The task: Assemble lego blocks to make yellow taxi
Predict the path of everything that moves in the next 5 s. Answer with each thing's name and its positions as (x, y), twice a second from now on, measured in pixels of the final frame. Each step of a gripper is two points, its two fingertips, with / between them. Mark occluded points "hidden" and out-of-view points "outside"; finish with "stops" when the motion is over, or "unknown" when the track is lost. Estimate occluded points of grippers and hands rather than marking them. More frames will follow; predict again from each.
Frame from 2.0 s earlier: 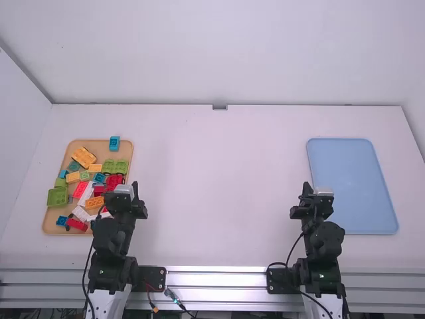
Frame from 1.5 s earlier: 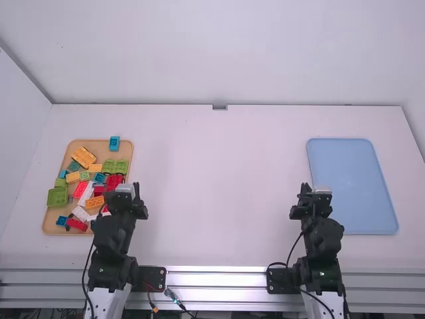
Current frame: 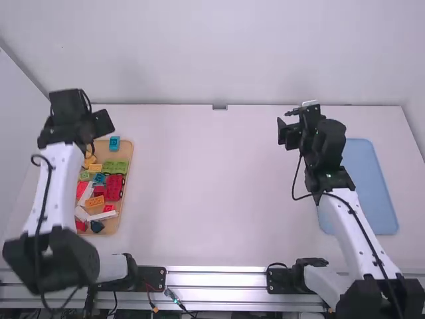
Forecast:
yellow wheeled lego car base: (84, 158) (84, 158) (84, 158) (84, 158) (84, 158) (86, 158) (88, 158) (87, 151) (133, 127) (186, 146) (212, 187)
robot's left gripper: (80, 130)/(106, 121) (64, 149)/(85, 133) (77, 159)/(95, 142) (78, 163)/(93, 150) (80, 163)/(96, 150) (83, 167)/(99, 154) (86, 162)/(96, 153) (83, 159)/(94, 149) (125, 127)/(140, 124) (185, 143)/(197, 152) (211, 183)/(212, 198)
robot's right gripper: (278, 118)/(305, 112) (269, 108)/(298, 99) (268, 107)/(297, 98) (268, 107)/(297, 98) (267, 107)/(297, 98) (267, 109)/(297, 100) (267, 109)/(297, 100) (267, 110)/(296, 101) (267, 109)/(296, 100) (268, 112)/(297, 103) (270, 119)/(299, 111)

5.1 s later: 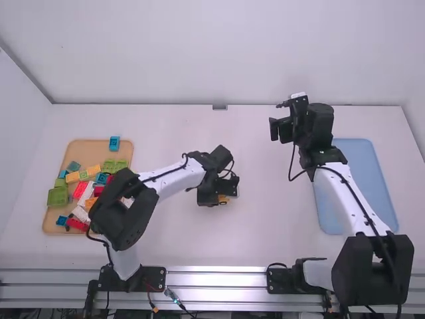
robot's left gripper: (212, 189)/(211, 203) (209, 195)/(208, 212) (206, 187)/(204, 213) (160, 147)/(175, 167) (77, 162)/(103, 149) (63, 162)/(90, 154) (82, 147)/(97, 163) (85, 157)/(93, 176) (84, 157)/(91, 176) (89, 161)/(95, 177) (91, 166)/(95, 175)
robot's right gripper: (270, 119)/(299, 111) (270, 119)/(299, 111) (270, 118)/(299, 110) (269, 117)/(298, 109) (269, 117)/(298, 108) (266, 114)/(295, 105) (262, 114)/(291, 105) (255, 113)/(283, 102) stops

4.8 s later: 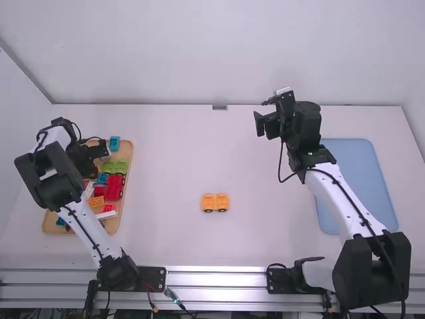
small yellow lego brick: (93, 171) (92, 169) (92, 166) (92, 165) (92, 164) (97, 149) (104, 131) (139, 124) (163, 134) (197, 139) (227, 138)
robot's left gripper: (90, 164)/(96, 178) (92, 166)/(95, 174) (90, 159)/(95, 168) (88, 156)/(95, 169) (90, 160)/(96, 169) (92, 163)/(95, 168) (101, 133)/(105, 138) (142, 125)/(145, 129) (163, 139)/(163, 144) (197, 140)/(198, 147) (230, 137)/(231, 144)
robot's right gripper: (255, 112)/(283, 102) (255, 112)/(283, 102) (255, 114)/(283, 104) (255, 115)/(283, 105) (255, 114)/(283, 104) (255, 114)/(283, 104) (255, 113)/(283, 103) (252, 113)/(280, 102) (242, 117)/(266, 104) (228, 129)/(245, 110) (223, 149)/(229, 121)

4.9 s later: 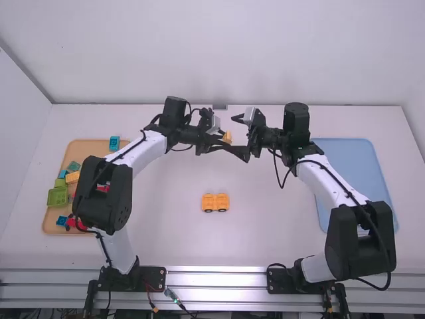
small yellow lego brick: (226, 138) (227, 138) (226, 139) (227, 138) (228, 138) (232, 141) (238, 146) (245, 164) (248, 193) (247, 200) (247, 199)
robot's left gripper: (229, 137)/(229, 144) (229, 138)/(230, 145) (230, 139)/(230, 146) (230, 140)/(230, 147) (231, 139)/(230, 146) (231, 138)/(231, 146) (230, 133)/(230, 156) (218, 129)/(226, 150) (212, 125)/(223, 146) stops
robot's right gripper: (224, 147)/(231, 119) (233, 143)/(236, 119) (229, 146)/(229, 126) (226, 143)/(227, 128) (226, 142)/(227, 129) (226, 141)/(226, 133) (228, 133)/(230, 127) (235, 156)/(241, 154) (242, 190)/(250, 191) (246, 194)/(253, 198) (247, 194)/(251, 201)

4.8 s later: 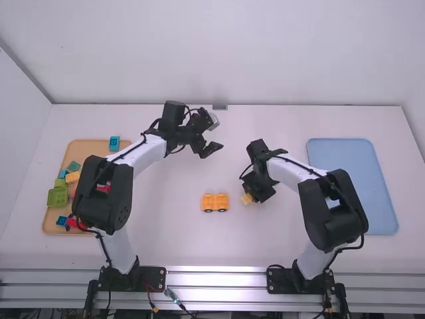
robot's left gripper: (211, 125)/(222, 146) (210, 126)/(222, 147) (208, 126)/(220, 146) (207, 126)/(219, 146) (207, 127)/(218, 148) (208, 126)/(217, 150) (207, 133)/(215, 156) (205, 144)/(212, 166) (213, 165)/(209, 189) (218, 181)/(213, 207) (214, 187)/(213, 213)
robot's right gripper: (248, 193)/(253, 199) (247, 194)/(249, 201) (249, 196)/(251, 210) (249, 190)/(256, 214) (254, 149)/(278, 163) (266, 133)/(291, 141) (249, 154)/(255, 129) (236, 177)/(229, 150) (246, 188)/(242, 162) (243, 201)/(242, 175) (244, 213)/(244, 188)

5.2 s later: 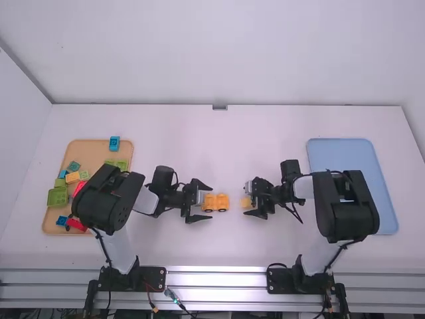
yellow wheeled lego car base: (215, 203) (215, 203) (215, 203) (215, 203) (216, 202) (219, 197) (222, 189) stops
small yellow lego brick: (247, 203) (247, 201) (246, 200) (245, 199) (236, 196) (229, 190) stops
robot's left gripper: (213, 190)/(212, 216) (211, 192)/(212, 218) (211, 191)/(212, 216) (214, 193)/(214, 219) (217, 197)/(217, 211) (218, 190)/(218, 204) (223, 182)/(223, 196) stops
robot's right gripper: (244, 213)/(244, 189) (246, 210)/(245, 197) (245, 206)/(245, 197) (244, 205)/(244, 198) (237, 204)/(237, 196) (226, 196)/(226, 189) (228, 191)/(229, 184) (231, 189)/(231, 182) (230, 192)/(230, 185) stops

